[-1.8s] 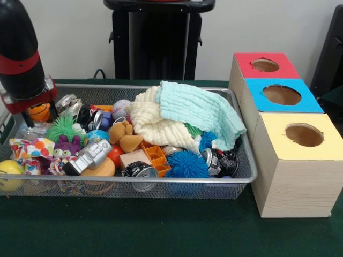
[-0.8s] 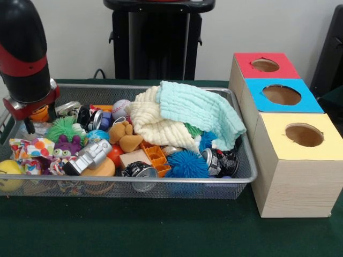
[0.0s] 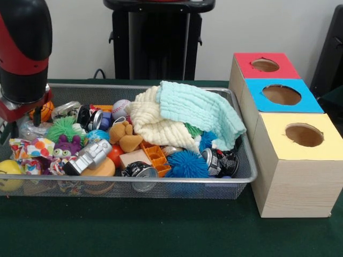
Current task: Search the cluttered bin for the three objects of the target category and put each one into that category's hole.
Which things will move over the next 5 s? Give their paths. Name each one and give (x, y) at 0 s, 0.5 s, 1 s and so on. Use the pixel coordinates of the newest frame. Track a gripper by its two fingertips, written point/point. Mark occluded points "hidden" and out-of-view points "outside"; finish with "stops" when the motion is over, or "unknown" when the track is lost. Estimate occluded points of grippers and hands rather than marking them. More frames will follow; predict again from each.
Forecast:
crushed clear plastic bottle: (33, 130) (32, 130) (33, 130) (36, 127) (43, 118) (49, 114) (47, 119) (48, 123) (60, 120) (63, 117) (71, 105)
crushed silver can: (67, 110) (67, 110) (67, 110) (69, 109) (76, 106) (80, 105) (76, 110) (77, 109) (80, 105) (81, 103) (77, 106)
gripper: (34, 128)/(19, 138) (29, 135)/(14, 145) (36, 140)/(21, 150) (37, 138)/(22, 148) (54, 114)/(40, 125) (57, 106)/(46, 119) (51, 121)/(40, 133) (55, 126)/(44, 138) (68, 129)/(64, 133) (70, 125)/(67, 129) (73, 116)/(69, 119)

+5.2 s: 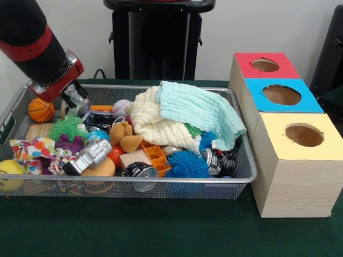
crushed clear plastic bottle: (76, 97) (96, 68) (127, 47) (191, 64) (219, 81) (231, 67) (248, 52) (278, 52) (313, 58) (325, 54) (320, 52)
gripper: (82, 99)/(78, 103) (99, 73)/(95, 77) (135, 56)/(130, 60) (202, 79)/(196, 83) (229, 93)/(223, 96) (239, 77)/(233, 80) (259, 58)/(254, 62) (295, 63)/(290, 68) (331, 62)/(326, 67) outside/(342, 58) (329, 50)/(326, 55)

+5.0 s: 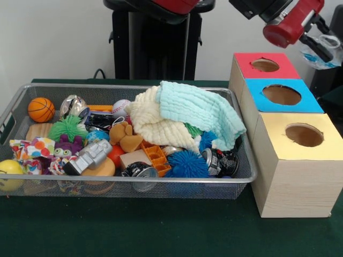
crushed clear plastic bottle: (323, 52) (296, 53) (286, 63) (281, 67) (283, 70) (288, 73) (289, 73) hidden hidden hidden hidden
gripper: (334, 51)/(331, 56) (311, 53)/(309, 57) (301, 62)/(298, 66) (296, 67)/(294, 71) (298, 70)/(296, 74) (303, 73)/(301, 76) (304, 70)/(299, 79) (305, 67)/(298, 82) (303, 69)/(295, 83) (286, 74)/(278, 88) (262, 88)/(254, 100)

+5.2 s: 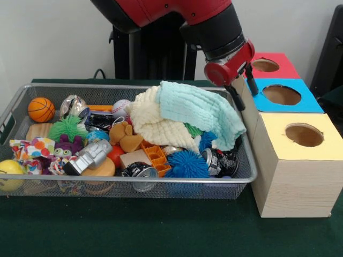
cream cloth: (160, 120) (160, 120) (160, 120) (160, 120) (160, 120) (160, 121) (159, 125) (157, 124) (155, 124) (147, 122) (123, 116)
mint green cloth: (201, 112) (201, 112) (201, 112) (201, 112) (201, 112) (201, 113) (201, 114) (201, 115) (201, 115) (198, 114) (180, 115)
orange toy brick: (155, 158) (155, 158) (155, 158) (155, 158) (155, 158) (155, 158) (155, 157) (155, 156) (155, 156) (150, 153) (119, 140)
brown plush toy: (125, 137) (125, 137) (125, 137) (125, 137) (125, 137) (125, 137) (125, 137) (126, 137) (126, 137) (121, 135) (89, 127)
silver toy robot: (88, 157) (88, 157) (88, 157) (88, 157) (88, 157) (88, 157) (88, 157) (88, 157) (88, 157) (87, 157) (79, 157)
crushed silver can: (74, 108) (74, 108) (74, 108) (74, 108) (74, 108) (74, 108) (74, 108) (74, 108) (74, 108) (72, 108) (55, 108)
gripper: (252, 98)/(243, 109) (253, 100)/(245, 109) (251, 100)/(243, 107) (246, 101)/(236, 108) (191, 108)/(177, 115) (164, 114)/(148, 120) (162, 130)/(147, 135) (159, 130)/(143, 136) (148, 135)/(148, 135) (139, 131)/(139, 131) (108, 121)/(108, 121)

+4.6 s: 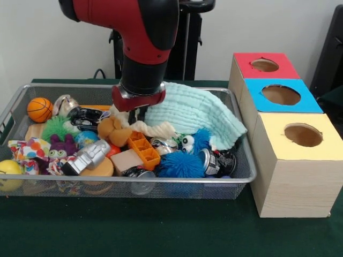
cream cloth: (141, 118) (115, 115) (70, 111) (45, 109) (40, 111) stops
mint green cloth: (195, 113) (174, 116) (178, 117) (180, 118) (180, 118) (180, 118) (180, 118) (180, 118) (184, 122) (187, 124) (182, 124)
orange toy brick: (144, 150) (108, 136) (62, 121) (28, 125) (18, 131) stops
brown plush toy: (114, 131) (78, 126) (33, 125) (10, 132) (4, 135) stops
silver toy robot: (87, 157) (75, 157) (58, 152) (43, 153) (40, 154) stops
crushed silver can: (66, 107) (50, 108) hidden hidden hidden hidden hidden hidden hidden hidden hidden
gripper: (132, 129)/(132, 129) (97, 119)/(97, 119) (49, 107)/(49, 107) (21, 98)/(16, 98) (37, 109)/(15, 110) (75, 113)/(56, 117) (129, 104)/(112, 111) (160, 101)/(144, 108) (174, 110)/(158, 116) (180, 121)/(165, 126) (164, 126)/(164, 126)

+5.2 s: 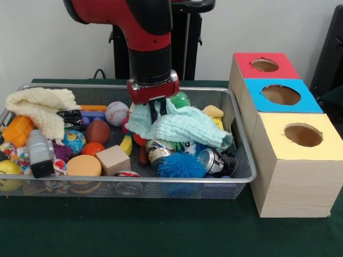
cream cloth: (41, 111) (41, 111) (41, 111) (41, 111) (41, 111) (40, 110) (34, 109) (32, 109) (33, 107) stops
mint green cloth: (178, 123) (158, 115) (137, 111) (111, 108) (106, 105) (88, 96) (51, 83) (42, 80) (54, 79) (92, 81) (121, 78)
gripper: (155, 123)/(155, 123) (128, 109)/(128, 109) (100, 98)/(100, 98) (87, 95)/(87, 95) (82, 90)/(82, 90) (59, 74)/(59, 74) (25, 58)/(25, 58) (20, 57)/(20, 57) (43, 56)/(43, 56) (88, 58)/(88, 58) (135, 53)/(135, 53)

